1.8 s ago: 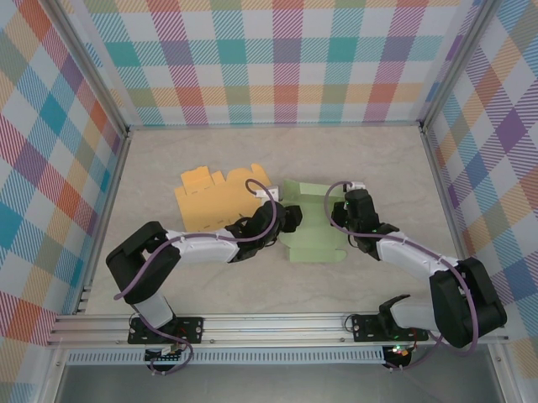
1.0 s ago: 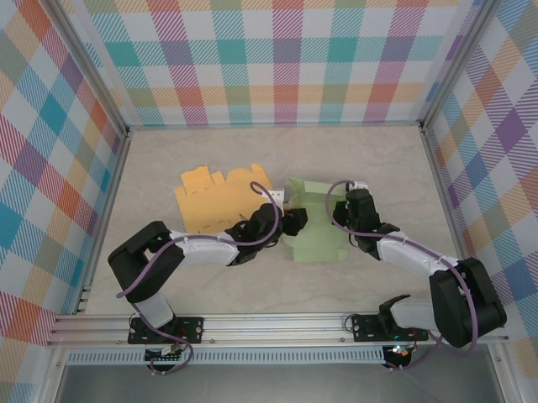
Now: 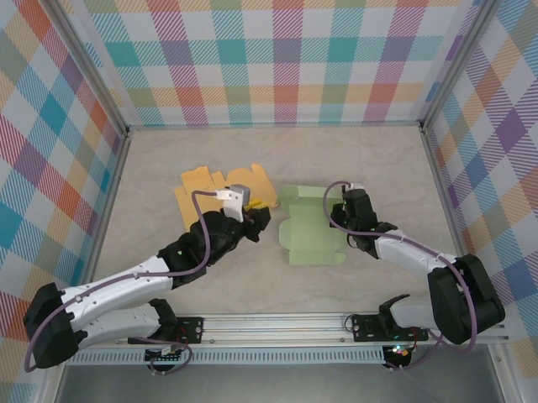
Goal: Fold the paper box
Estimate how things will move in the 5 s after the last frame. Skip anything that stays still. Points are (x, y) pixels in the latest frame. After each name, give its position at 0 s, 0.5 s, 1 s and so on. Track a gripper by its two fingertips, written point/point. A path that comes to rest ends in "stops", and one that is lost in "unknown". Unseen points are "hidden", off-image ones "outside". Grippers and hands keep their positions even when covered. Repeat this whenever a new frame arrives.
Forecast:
robot's left gripper: (260, 201)/(268, 204) (246, 187)/(255, 187) (274, 195)/(282, 197) (280, 208)/(288, 211) (282, 207)/(291, 213) (286, 196)/(294, 201) (292, 191)/(294, 193) (292, 184)/(293, 184) (285, 186)/(286, 186) (281, 187)/(296, 190) (273, 194)/(293, 200)

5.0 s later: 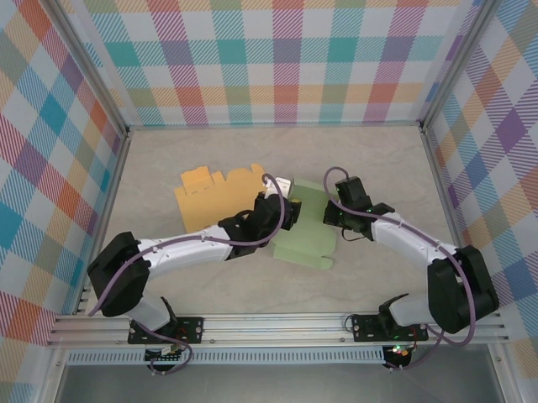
green paper box: (308, 223) (309, 237) (311, 250) (314, 243) (320, 242) (313, 236) (303, 229) stops
robot's left gripper: (273, 194)/(293, 200) (248, 187)/(275, 192) (231, 188)/(262, 191) (225, 188)/(258, 191) (223, 190)/(256, 192) (218, 190)/(251, 192) (212, 192)/(245, 193) (213, 194)/(241, 195) (233, 186)/(255, 187) (243, 195)/(256, 197) (256, 215)/(266, 218)
robot's right gripper: (329, 213)/(330, 214) (329, 229)/(330, 230) (332, 242)/(334, 242) (334, 244)/(336, 243) (340, 245)/(341, 244) (337, 245)/(345, 241) (315, 220)/(334, 215) (303, 187)/(329, 185) (326, 223)/(357, 222) (335, 258)/(359, 263) (321, 252)/(340, 257)

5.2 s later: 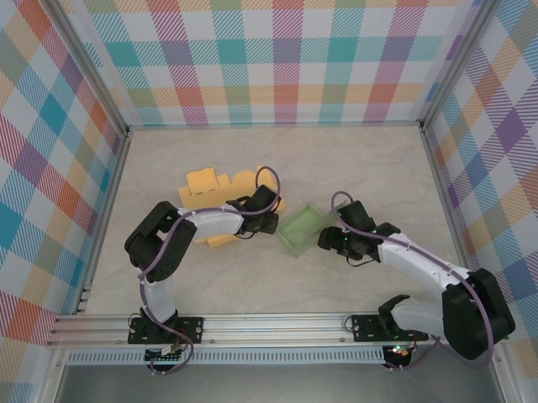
green paper box: (306, 229) (314, 217) (315, 216) (315, 216) (315, 216) (315, 216) (320, 208) (318, 202) (320, 211) stops
flat orange cardboard blank: (229, 205) (238, 220) (229, 214) (223, 212) (223, 212) (223, 212) (223, 212) (219, 211) stops
robot's left gripper: (262, 219)/(272, 222) (274, 230)/(285, 233) (240, 216)/(251, 217) (239, 189)/(252, 191) (260, 165)/(272, 165) (289, 170)/(298, 170) (299, 184)/(302, 184) (288, 207)/(292, 208) (271, 207)/(280, 208) (260, 205)/(277, 213) (275, 197)/(291, 207)
robot's right gripper: (323, 242)/(341, 248) (329, 213)/(346, 220) (339, 202)/(362, 210) (341, 211)/(370, 220) (329, 247)/(359, 252) (316, 264)/(346, 268) (331, 241)/(355, 249) (341, 222)/(364, 231) (343, 213)/(366, 220) (342, 207)/(366, 211) (340, 196)/(363, 200)

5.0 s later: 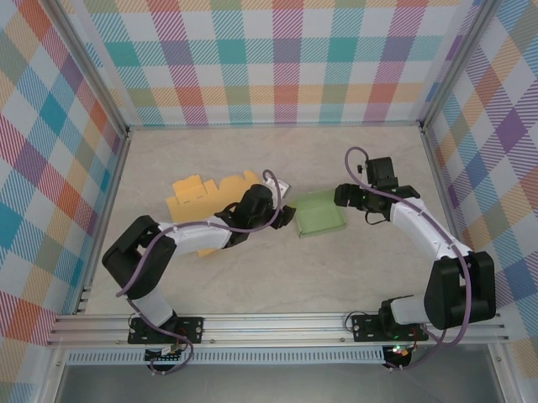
green paper box: (320, 212) (317, 196) (312, 201) (308, 206) (305, 209) (306, 209) (304, 203) (303, 196) (306, 188) (305, 180) (306, 173)
robot's left gripper: (275, 197)/(291, 207) (287, 191)/(287, 191) (281, 194)/(281, 194) (275, 205)/(275, 205) (274, 197)/(274, 197) (274, 201)/(274, 201) (277, 191)/(277, 191) (280, 185)/(280, 185) (281, 182)/(282, 182) stops
robot's right gripper: (340, 196)/(363, 200) (337, 197)/(363, 201) (341, 196)/(366, 198) (332, 193)/(359, 193) (324, 193)/(346, 188) (328, 193)/(339, 190) (331, 196)/(333, 195) (326, 195)/(328, 195) (327, 171)/(335, 172) (323, 178)/(337, 180) (333, 167)/(353, 167)

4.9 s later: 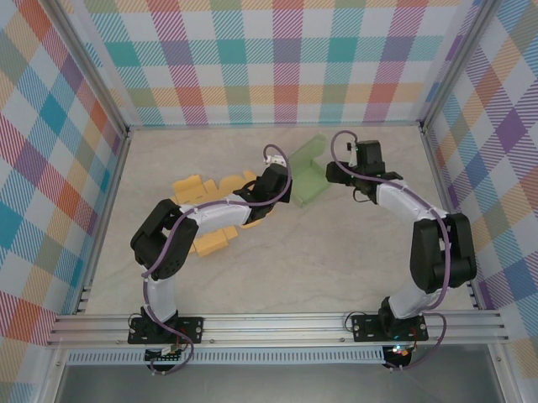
green paper box: (305, 173) (310, 173) (314, 174) (318, 174) (315, 171) (310, 170) (309, 178) (306, 188) (303, 193) stops
robot's left gripper: (281, 180)/(281, 180) (283, 176)/(283, 176) (288, 171)/(288, 172) (290, 172)/(291, 172) (291, 169)/(291, 169) (292, 165)/(292, 165) (285, 176)/(285, 177) (276, 192)/(280, 193) (263, 195)/(283, 199) (263, 180)/(285, 185) (276, 166)/(291, 168)
robot's right gripper: (331, 170)/(351, 172) (332, 161)/(351, 157) (329, 150)/(346, 145) (330, 153)/(341, 149) (336, 157)/(336, 157) (327, 161)/(330, 161) (321, 171)/(325, 171) (319, 193)/(321, 192) (320, 193)/(323, 193) (317, 194)/(324, 193) (311, 195)/(333, 194)

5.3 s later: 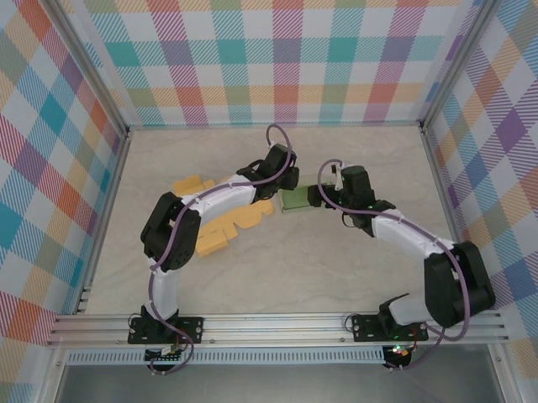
green paper box: (303, 193) (301, 196) (302, 198) (298, 198) (298, 198) (298, 198) (298, 198) (297, 198) (295, 199) (293, 201) (291, 201)
robot's left gripper: (278, 172)/(292, 174) (273, 191)/(287, 193) (272, 193)/(285, 195) (267, 185)/(281, 186) (262, 186)/(269, 185) (266, 192)/(268, 192) (259, 194)/(263, 193) (263, 189)/(274, 185) (270, 192)/(277, 190) (272, 190)/(273, 189) (271, 189)/(273, 189)
robot's right gripper: (312, 191)/(339, 189) (319, 182)/(347, 185) (317, 192)/(340, 196) (316, 199)/(337, 203) (314, 184)/(335, 194) (312, 189)/(329, 202) (309, 186)/(323, 199) (309, 187)/(323, 200) (309, 187)/(323, 200) (307, 185)/(319, 198) (303, 194)/(309, 203)

